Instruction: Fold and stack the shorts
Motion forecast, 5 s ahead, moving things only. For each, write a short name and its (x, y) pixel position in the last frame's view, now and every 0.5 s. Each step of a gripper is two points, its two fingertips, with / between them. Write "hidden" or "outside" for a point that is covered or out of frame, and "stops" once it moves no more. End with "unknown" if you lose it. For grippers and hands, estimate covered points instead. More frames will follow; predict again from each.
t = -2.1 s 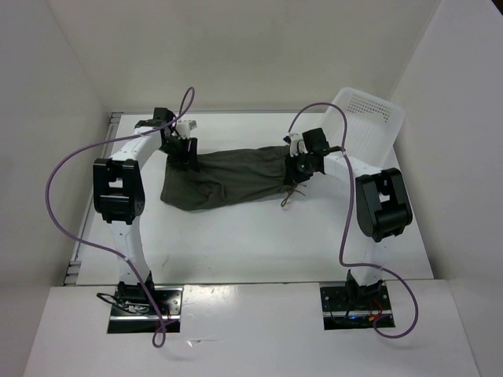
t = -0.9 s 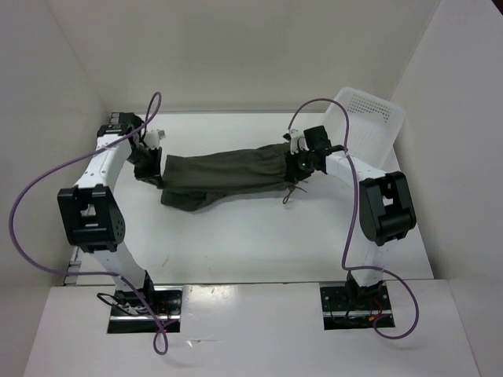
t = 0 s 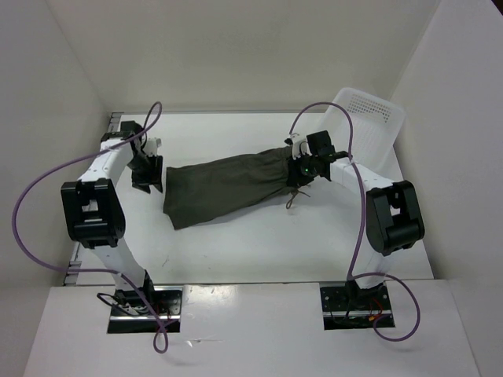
dark olive shorts: (224, 185) (235, 183) (248, 181) (246, 189) (240, 186) (235, 186) (235, 186) (235, 186) (235, 185) (234, 182) (231, 181)
robot's left gripper: (152, 193)/(163, 192) (190, 177)/(200, 179) (192, 174)/(203, 176) (208, 175)/(214, 175) (214, 170)/(214, 170) (207, 163)/(214, 164) (185, 135)/(201, 138) (240, 156)/(255, 163) (241, 167)/(252, 172) (245, 167)/(245, 167) (210, 146)/(210, 146)
robot's right gripper: (288, 183)/(290, 183) (296, 168)/(297, 167) (310, 148)/(312, 147) (269, 168)/(270, 166) (233, 182)/(234, 179) (212, 190)/(217, 172) (221, 159)/(232, 143) (272, 177)/(285, 167) (265, 197)/(278, 194) (261, 198)/(273, 199) (263, 197)/(263, 197)

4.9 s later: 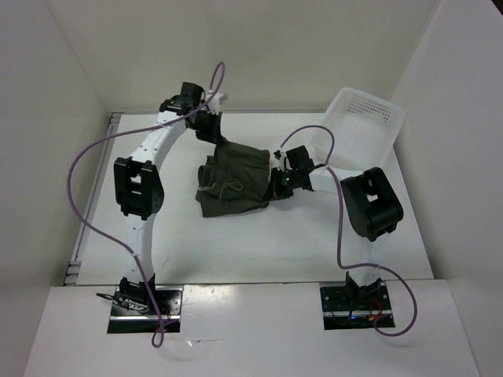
dark olive shorts: (234, 181) (228, 186) (227, 189) (227, 189) (228, 189) (232, 183) (234, 180) (234, 179) (234, 179) (235, 180) (231, 178)
robot's left gripper: (222, 144)/(222, 144) (201, 172)/(201, 172) (197, 171)/(204, 171) (190, 186)/(200, 186) (190, 193)/(202, 192) (205, 173)/(205, 173) (205, 163)/(217, 163) (196, 139)/(214, 144) (207, 180)/(223, 184) (218, 195)/(222, 195) (213, 193)/(213, 193)
robot's right gripper: (264, 199)/(264, 199) (262, 197)/(262, 197) (259, 202)/(270, 200) (258, 203)/(270, 200) (255, 201)/(267, 198) (261, 200)/(261, 199) (255, 194)/(265, 188) (251, 167)/(264, 158) (253, 158)/(266, 152) (257, 151)/(258, 150) (255, 147)/(255, 147)

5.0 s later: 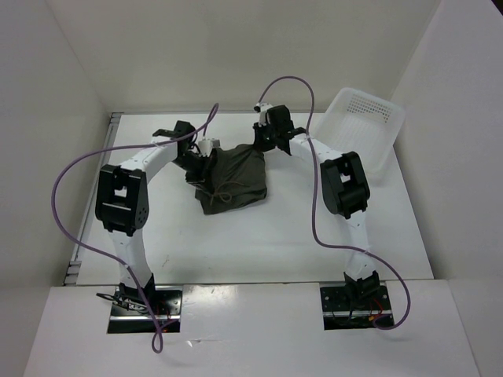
dark olive shorts: (231, 178) (230, 181) (230, 181) (230, 181) (233, 184) (235, 186) (235, 187) (232, 190) stops
robot's left gripper: (213, 193)/(213, 193) (204, 202)/(215, 203) (203, 160)/(216, 161) (210, 167)/(212, 167) (202, 167)/(202, 167) (208, 158)/(217, 158) (220, 170)/(227, 171) (210, 169)/(210, 169) (205, 171)/(214, 172) (199, 163)/(213, 164) (197, 159)/(212, 161)
robot's right gripper: (255, 147)/(255, 147) (248, 147)/(261, 143) (259, 181)/(270, 173) (260, 194)/(269, 189) (259, 196)/(259, 196) (263, 206)/(263, 206) (263, 206)/(263, 206) (263, 207)/(263, 207) (259, 206)/(270, 201) (275, 133)/(292, 125) (301, 123)/(319, 118)

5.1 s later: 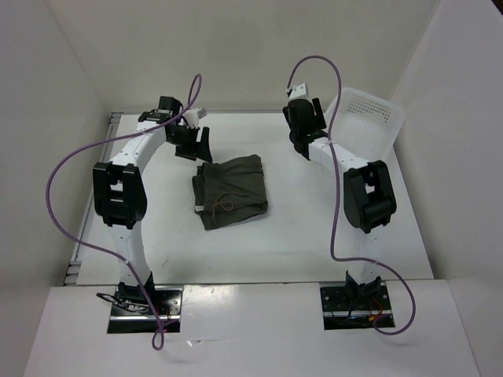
white plastic basket: (359, 131) (359, 131) (361, 132) (368, 143) (377, 153) (378, 147) (373, 139) (369, 135) stops
robot's left gripper: (197, 159)/(212, 161) (197, 163)/(212, 165) (196, 165)/(211, 166) (196, 162)/(211, 163) (195, 164)/(211, 166) (195, 165)/(211, 167) (195, 165)/(212, 167) (194, 164)/(211, 166) (190, 188)/(208, 189) (195, 195)/(208, 195) (201, 184)/(212, 184)
robot's right gripper: (302, 122)/(320, 117) (305, 134)/(322, 127) (322, 151)/(328, 148) (330, 174)/(334, 171) (347, 188)/(348, 185) (354, 182)/(354, 180) (351, 181)/(355, 159) (336, 148)/(353, 126) (323, 158)/(343, 138) (319, 161)/(336, 141) (323, 164)/(336, 143)

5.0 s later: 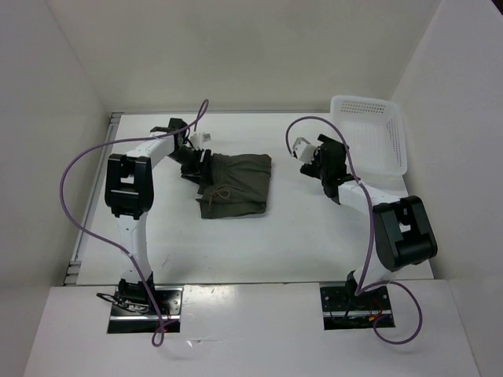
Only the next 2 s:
robot's left gripper: (201, 183)/(212, 183) (201, 183)/(213, 183) (198, 181)/(215, 181) (192, 161)/(210, 163) (102, 164)/(126, 159)
robot's right gripper: (324, 164)/(337, 143) (337, 163)/(349, 143) (334, 147)/(353, 127) (331, 140)/(356, 122) (350, 165)/(378, 156)

